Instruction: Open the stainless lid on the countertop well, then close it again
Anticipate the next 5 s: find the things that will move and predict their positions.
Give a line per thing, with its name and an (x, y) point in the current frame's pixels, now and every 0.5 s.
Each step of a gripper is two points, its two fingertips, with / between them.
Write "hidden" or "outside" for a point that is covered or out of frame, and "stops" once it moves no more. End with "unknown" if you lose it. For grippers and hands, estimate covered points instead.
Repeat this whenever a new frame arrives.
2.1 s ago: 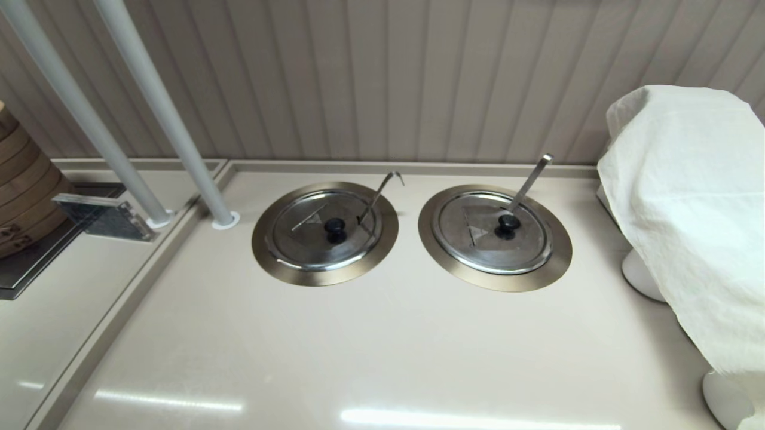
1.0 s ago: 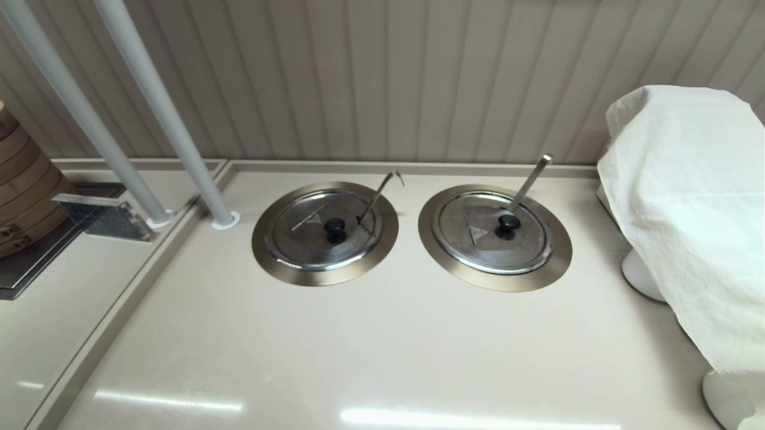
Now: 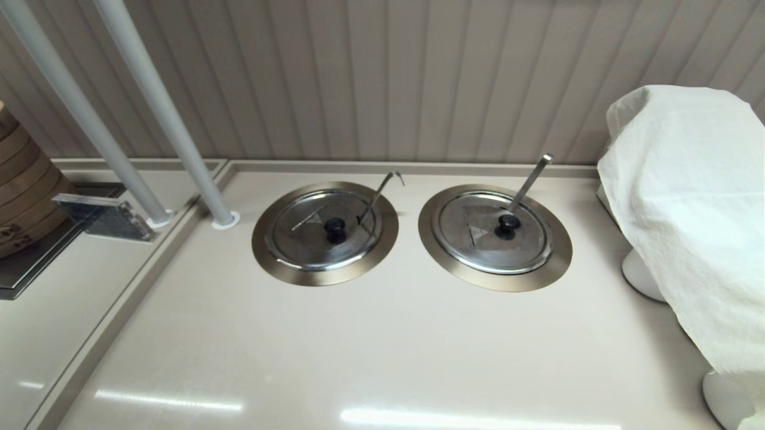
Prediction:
robot's left gripper: outside (131, 126)/(133, 126) (227, 163)/(229, 163) (271, 174)/(272, 174) (296, 190)/(298, 190) (302, 192)/(304, 192) (303, 201)/(320, 201) (296, 193)/(335, 192) (308, 207)/(353, 207) (312, 210)/(359, 210) (306, 214)/(353, 211)

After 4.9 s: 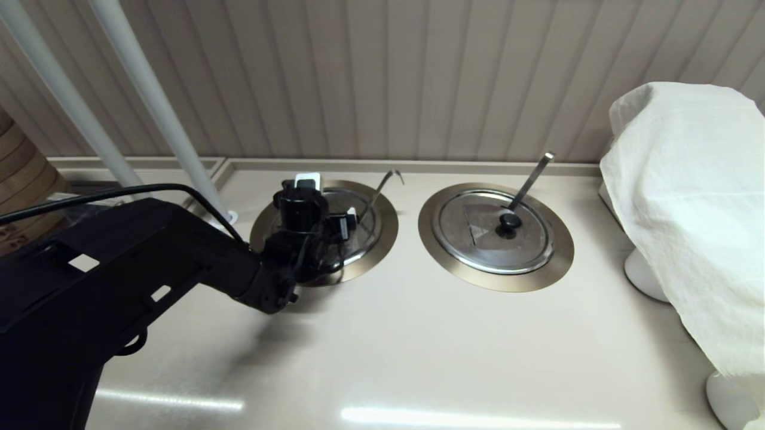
robot's left gripper: (307, 212)/(354, 210) (303, 222)/(351, 220) (305, 224)/(352, 223) (305, 227)/(352, 226) (303, 228)/(349, 227) (301, 228)/(348, 227) (300, 221)/(347, 219) (296, 214)/(343, 212) (287, 202)/(336, 198) (285, 187)/(334, 182) (292, 193)/(337, 194)

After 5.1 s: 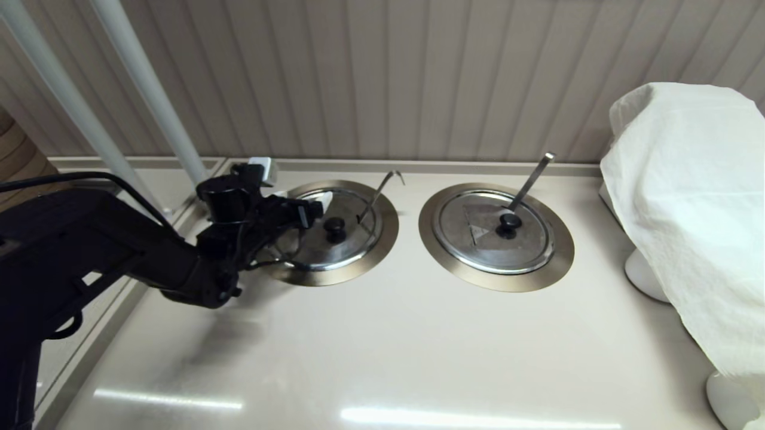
hinged stainless lid with black knob: (329, 227) (329, 227) (329, 227) (329, 226) (328, 224) (325, 219) (320, 214) (314, 209) (308, 204) (302, 201) (296, 198)
robot's left gripper: (290, 193)/(335, 195) (294, 211)/(332, 229) (304, 212)/(342, 232) (304, 210)/(343, 230) (303, 208)/(342, 227) (299, 199)/(340, 215) (293, 187)/(334, 201) (278, 177)/(320, 189) (268, 173)/(312, 183) (259, 171)/(303, 181) (244, 165)/(289, 173)

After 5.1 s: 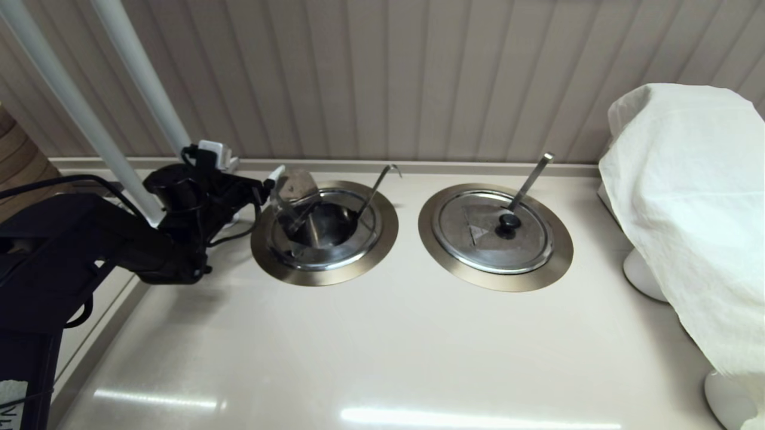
hinged stainless lid with black knob: (294, 197) (286, 202) (280, 209) stops
robot's left gripper: (239, 162)/(284, 170) (215, 145)/(263, 153) (189, 120)/(239, 117) (265, 156)/(309, 163) (311, 183)/(356, 196) (332, 179)/(374, 193) (337, 190)/(377, 205) (357, 182)/(400, 196) (355, 175)/(398, 185) (357, 185)/(399, 195) (357, 183)/(399, 192)

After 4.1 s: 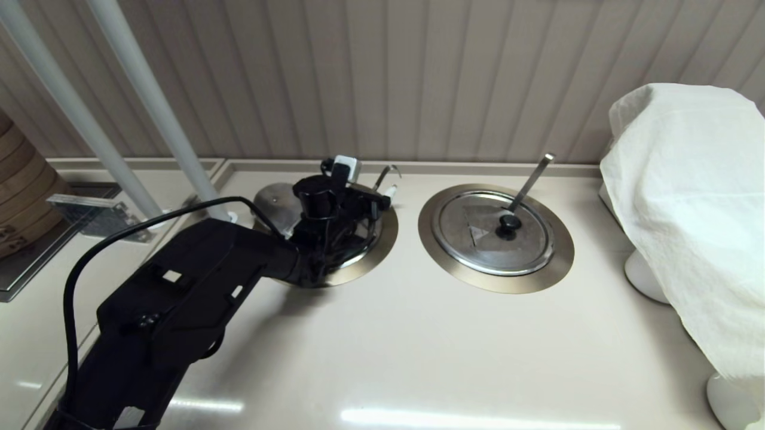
steel ladle with hooked handle: (363, 208) (363, 208) (363, 208) (363, 208) (360, 203) (355, 201) (355, 201) (355, 201) (355, 200) (354, 200) (348, 197)
robot's left gripper: (355, 177)/(398, 187) (357, 185)/(399, 195) (356, 182)/(398, 192) (358, 184)/(397, 193) (372, 186)/(378, 188) (361, 183)/(386, 189) (353, 174)/(389, 181) (350, 179)/(389, 187) (363, 185)/(375, 187) (365, 186)/(368, 186) (354, 176)/(356, 177)

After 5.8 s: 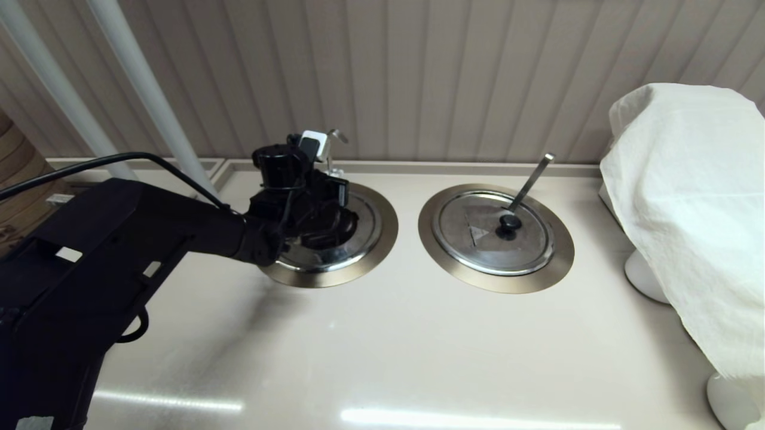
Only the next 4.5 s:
steel ladle with hooked handle: (331, 191) (332, 178) (314, 182) (320, 193) (325, 184) (323, 186) (328, 188) (331, 185) (321, 190) (331, 186)
robot's left gripper: (341, 171)/(343, 171) (340, 156)/(343, 156) (322, 160)/(325, 160) (326, 178)/(328, 178) (341, 172)/(344, 173) (328, 162)/(331, 162) (337, 173)/(339, 174) (338, 162)/(341, 163) (330, 174)/(333, 175) (340, 162)/(343, 163)

